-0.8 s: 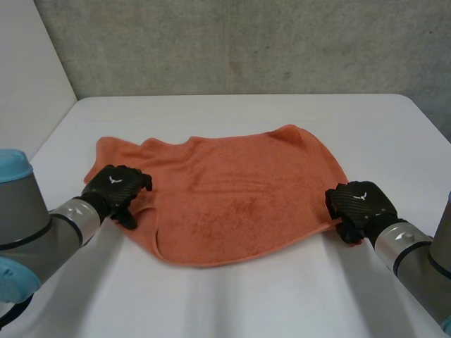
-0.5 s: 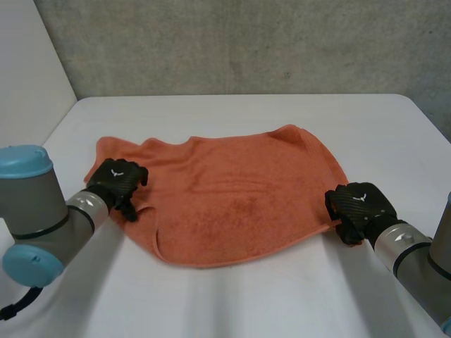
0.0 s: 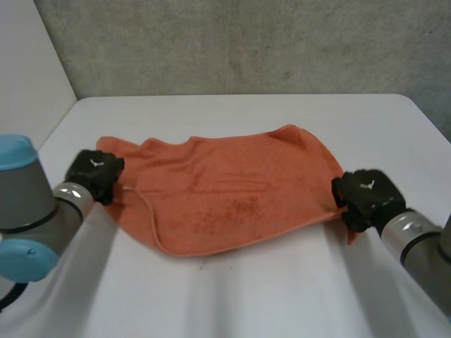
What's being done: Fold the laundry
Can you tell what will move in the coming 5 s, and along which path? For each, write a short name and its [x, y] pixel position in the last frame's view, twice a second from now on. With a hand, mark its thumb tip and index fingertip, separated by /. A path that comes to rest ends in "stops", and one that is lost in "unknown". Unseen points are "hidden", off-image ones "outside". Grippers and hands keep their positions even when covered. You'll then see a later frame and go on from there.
orange towel: [227, 189] [236, 194] [244, 102] [236, 112] [234, 168] [239, 180] [242, 192] [245, 205] [245, 206] [242, 199] [239, 193]
left hand: [111, 199]/[118, 179] [61, 164]/[67, 147] outside [87, 161]/[88, 146] [82, 170]/[84, 155] [81, 182]/[85, 166] [84, 194]/[91, 174] [87, 205]/[96, 183] [94, 205]/[103, 173] [103, 197]/[110, 151] [112, 190]/[116, 129]
right hand: [345, 218]/[339, 204] [389, 172]/[380, 160] outside [356, 182]/[350, 167] [361, 202]/[358, 185] [373, 214]/[368, 196] [388, 211]/[377, 192] [403, 209]/[386, 189] [405, 210]/[387, 185] [398, 213]/[383, 181] [392, 216]/[379, 176]

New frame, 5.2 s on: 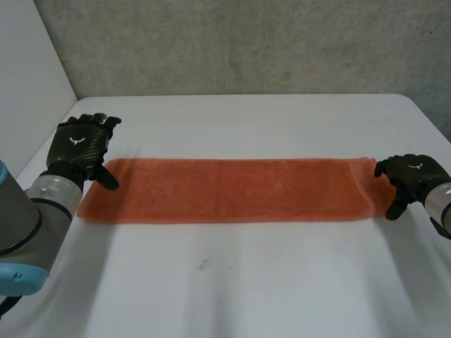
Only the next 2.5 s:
orange towel: [238, 190] [269, 194] [299, 198] [270, 195] [258, 199] [258, 199]
left hand: [116, 187]/[119, 120] [115, 190]/[119, 124] [115, 194]/[118, 127] [111, 194]/[115, 128] [114, 197]/[118, 131] [116, 199]/[121, 134]
right hand: [389, 217]/[377, 175] [400, 186]/[389, 152] [410, 154]/[400, 129] [254, 162]/[233, 139] [262, 204]/[247, 180] [330, 227]/[323, 208]

